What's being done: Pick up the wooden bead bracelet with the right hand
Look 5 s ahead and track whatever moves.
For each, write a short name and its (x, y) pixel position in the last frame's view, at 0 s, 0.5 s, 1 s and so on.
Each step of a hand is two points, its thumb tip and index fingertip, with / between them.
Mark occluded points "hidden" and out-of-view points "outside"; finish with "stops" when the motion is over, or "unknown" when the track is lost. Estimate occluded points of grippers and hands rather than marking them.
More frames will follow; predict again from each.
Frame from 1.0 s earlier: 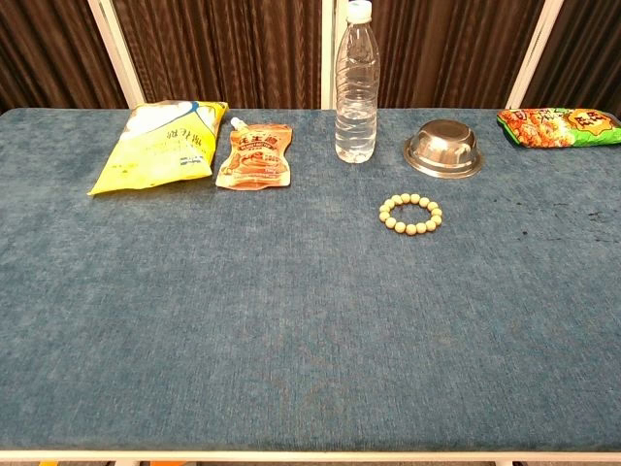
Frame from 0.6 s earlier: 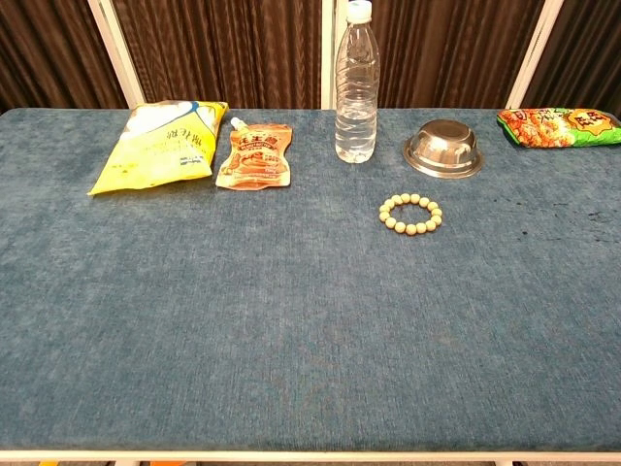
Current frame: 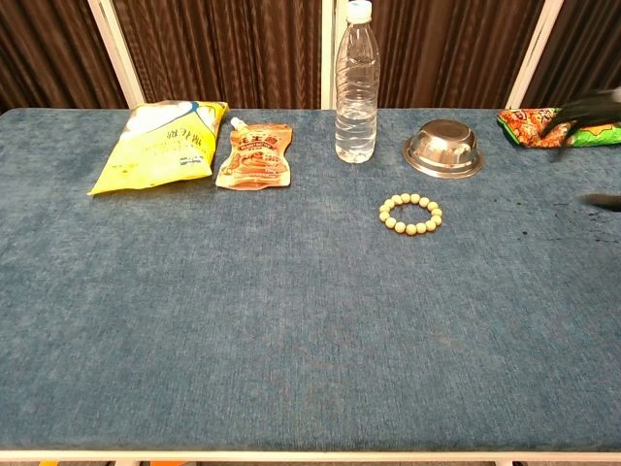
wooden bead bracelet: (410, 214) (410, 214) (410, 214) (410, 215) (410, 208) (420, 153) (432, 110) (421, 122) (395, 143) (378, 158) (380, 157)
right robot hand: (583, 199)/(541, 136) (483, 223)/(451, 185) (433, 233)/(412, 212) (427, 234)/(413, 220) (421, 216)/(414, 203) (435, 137)/(428, 132) (456, 73)/(423, 93) (454, 57)/(385, 97) (413, 104)/(364, 128) (393, 135)/(349, 149) (400, 137)/(352, 146)

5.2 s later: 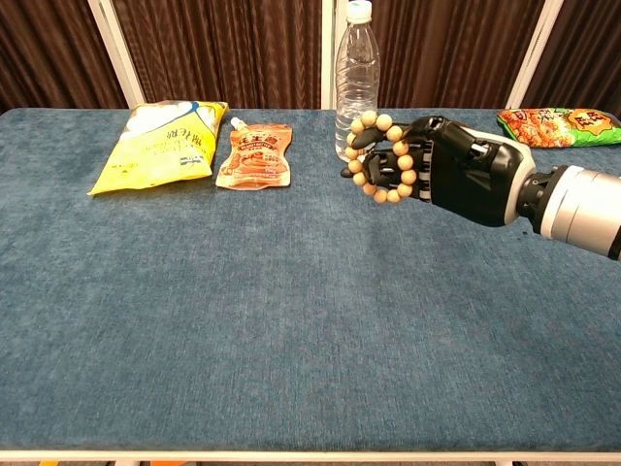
wooden bead bracelet: (380, 156) (376, 149) (371, 149) (377, 150) (394, 142) (401, 134) (399, 136) (403, 149) (402, 188) (388, 229) (387, 235)
right robot hand: (404, 138)/(353, 145) (425, 148)/(361, 133) (393, 123)/(348, 127) (410, 96)/(369, 130) (422, 95)/(399, 119) (436, 100)/(408, 105) (437, 116)/(401, 111) (429, 131)/(387, 130) (431, 166)/(404, 160) (450, 205)/(433, 173) outside

